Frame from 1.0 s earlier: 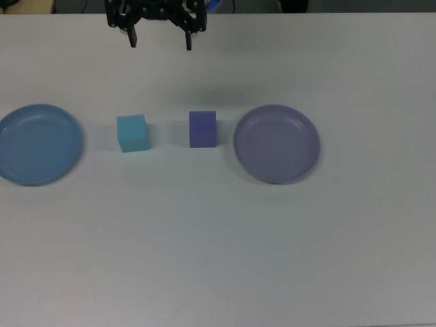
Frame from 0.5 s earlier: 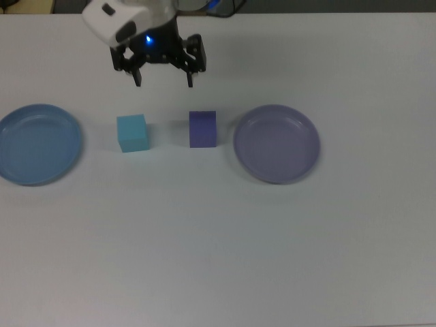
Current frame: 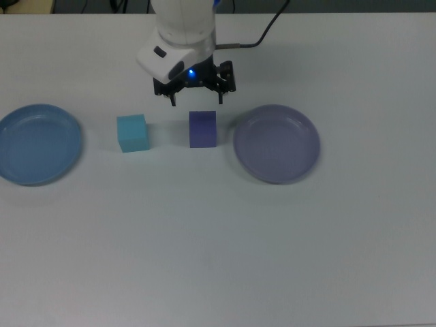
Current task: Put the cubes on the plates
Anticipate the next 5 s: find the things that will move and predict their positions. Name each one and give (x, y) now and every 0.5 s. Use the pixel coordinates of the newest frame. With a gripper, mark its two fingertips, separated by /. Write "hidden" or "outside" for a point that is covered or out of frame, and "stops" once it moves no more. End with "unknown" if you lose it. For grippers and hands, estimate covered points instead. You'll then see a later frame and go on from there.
purple cube: (203, 129) (203, 129) (203, 130) (203, 130) (203, 130) (205, 131) (211, 134) (241, 138) (269, 140) (265, 141) (264, 142)
gripper: (177, 103)/(219, 101) (177, 111)/(216, 113) (175, 117)/(214, 119) (175, 117)/(214, 119) (183, 118)/(221, 119) (191, 130)/(221, 130) (191, 129)/(217, 130) (235, 136)/(262, 137) (252, 135)/(281, 135) (252, 123)/(291, 125) (197, 104)/(239, 112)

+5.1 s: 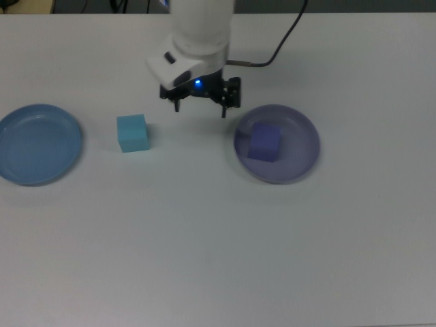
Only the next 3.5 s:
light blue cube: (133, 134) (133, 134) (131, 134) (128, 135) (88, 123) (46, 127) (36, 143) (36, 145)
gripper: (182, 108)/(224, 114) (129, 113)/(170, 119) (115, 124)/(154, 130) (115, 127)/(141, 131) (90, 116)/(115, 122) (30, 113)/(54, 119) (18, 127)/(47, 135) (21, 109)/(63, 120)

